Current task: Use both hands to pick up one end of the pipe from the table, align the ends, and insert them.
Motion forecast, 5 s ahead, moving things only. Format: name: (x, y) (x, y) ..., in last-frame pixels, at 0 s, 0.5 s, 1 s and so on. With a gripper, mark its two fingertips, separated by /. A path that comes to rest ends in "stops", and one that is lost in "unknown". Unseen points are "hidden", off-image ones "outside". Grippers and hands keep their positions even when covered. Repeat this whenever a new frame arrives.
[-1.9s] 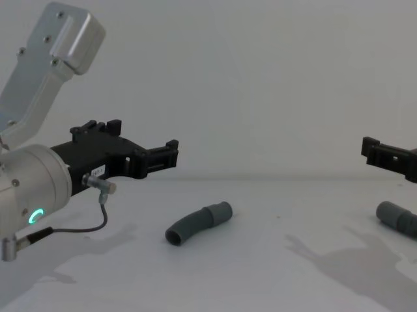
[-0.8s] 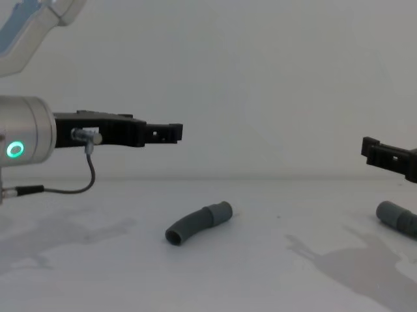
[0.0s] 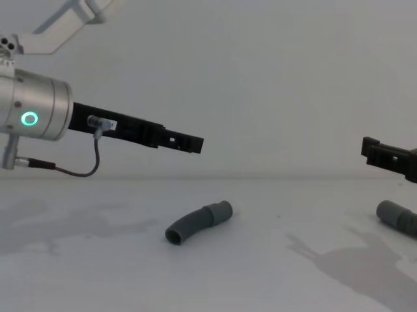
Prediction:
left gripper: (200, 146)/(162, 133) (200, 163)/(164, 144) (205, 179)/(169, 161) (212, 190)/(180, 172) (220, 199)/(190, 183) (229, 205)/(198, 188) (233, 211)/(203, 194) (238, 218)/(208, 200) (241, 222)/(212, 204) (245, 225)/(215, 207) (242, 225)/(218, 208)

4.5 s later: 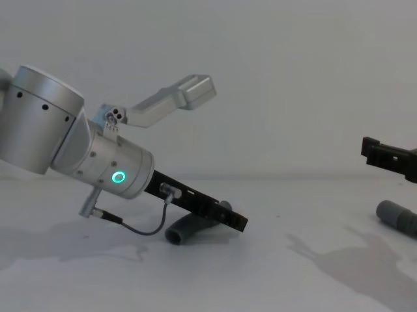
gray hose with white connector: (201, 220) (203, 221) (206, 223) (209, 224) stops
left gripper: (245, 225)/(215, 207) (242, 225)/(218, 208) (240, 224)/(221, 210) (236, 222)/(225, 214) stops
right gripper: (366, 147)/(416, 128) (366, 147)/(416, 128) (366, 147)/(416, 128) (366, 147)/(416, 128) (363, 134)/(416, 117) (358, 120)/(413, 101) (363, 136)/(410, 112) (380, 167)/(414, 144) (390, 193)/(416, 170) (392, 212)/(416, 189) (395, 226)/(416, 203)

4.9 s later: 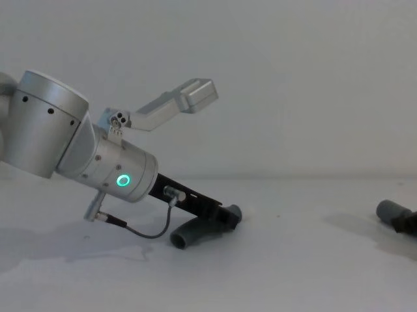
gray hose with white connector: (209, 224) (209, 224) (209, 224) (209, 224) (209, 224) (210, 221) (212, 214) (212, 207) (210, 195) (213, 182) (229, 171)
gray ribbed hose with cuff: (407, 222) (407, 222) (407, 222) (407, 221) (408, 221) (407, 215) (406, 205) (404, 193) (403, 178) (409, 189) (411, 196)
left gripper: (236, 222)/(225, 214) (236, 222)/(225, 214) (236, 222)/(225, 214) (236, 222)/(225, 214) (236, 222)/(225, 214) (237, 219)/(226, 211) (238, 213)/(228, 205) (238, 207)/(228, 198) (236, 196)/(225, 188) (239, 184)/(229, 176) (256, 174)/(247, 164)
right gripper: (395, 226)/(416, 202) (395, 230)/(416, 206) (394, 234)/(416, 210) (398, 235)/(416, 214) (403, 235)/(416, 219) (405, 228)/(416, 214) (404, 216)/(416, 203) (403, 202)/(416, 190) (407, 189)/(416, 177) (416, 200)/(416, 187) outside

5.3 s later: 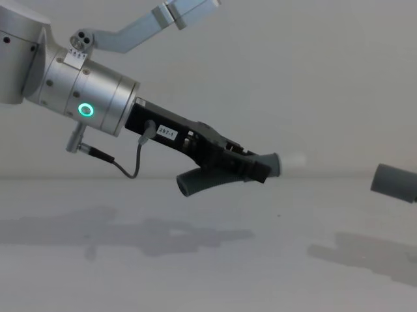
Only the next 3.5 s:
gray hose with white connector: (238, 170) (248, 170) (256, 169) (260, 169) (264, 170) (269, 172) (272, 176) (273, 179)
gray ribbed hose with cuff: (412, 188) (411, 184) (410, 187) (407, 188) (404, 186) (402, 185) (400, 182) (400, 180)
left gripper: (266, 174)/(257, 164) (276, 174)/(267, 163) (284, 173)/(275, 163) (288, 174)/(278, 162) (291, 174)/(282, 163) (295, 176)/(286, 165) (299, 180)/(290, 169) (300, 183)/(291, 172)
right gripper: outside outside outside outside outside (412, 196)/(416, 180) (408, 194)/(412, 177) (406, 192)/(409, 175)

